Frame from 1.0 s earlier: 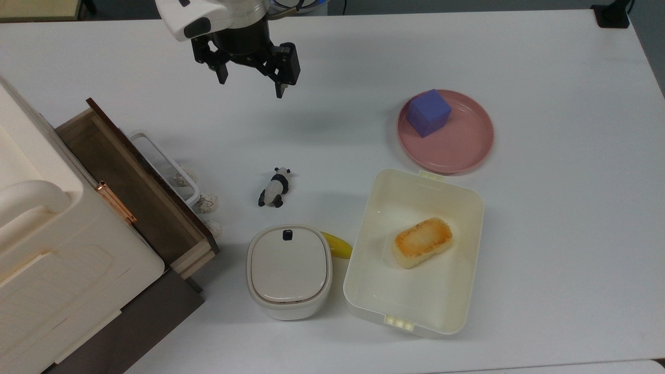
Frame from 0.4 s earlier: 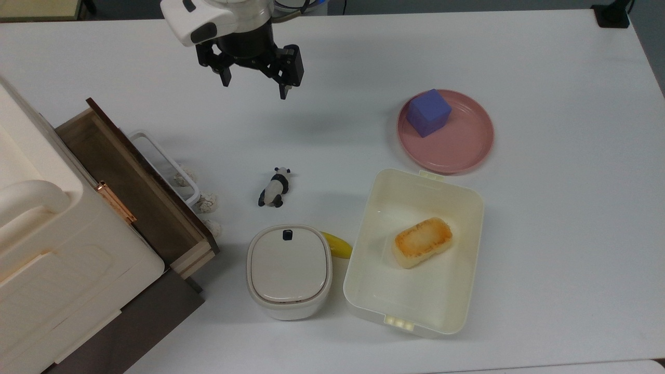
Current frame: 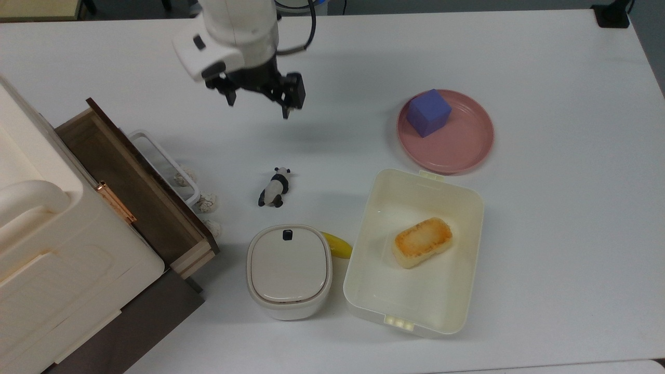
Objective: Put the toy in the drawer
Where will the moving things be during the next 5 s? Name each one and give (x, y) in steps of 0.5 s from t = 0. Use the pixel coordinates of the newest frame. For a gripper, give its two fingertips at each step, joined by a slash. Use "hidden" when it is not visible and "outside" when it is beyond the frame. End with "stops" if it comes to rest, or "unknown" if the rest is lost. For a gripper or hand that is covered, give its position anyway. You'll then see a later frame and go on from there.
black and white panda toy: (274, 188) (274, 188) (274, 188) (269, 186) (212, 153) (131, 152) (122, 175) (130, 193) (133, 206) stops
gripper: (235, 105)/(284, 115) (245, 156)/(288, 168) (271, 177)/(307, 189) (275, 181)/(291, 186) (217, 138)/(236, 142) (132, 143)/(151, 150) (111, 158)/(152, 175) (155, 135)/(204, 150) (204, 83)/(258, 87) (211, 75)/(266, 77) (221, 71)/(277, 73)

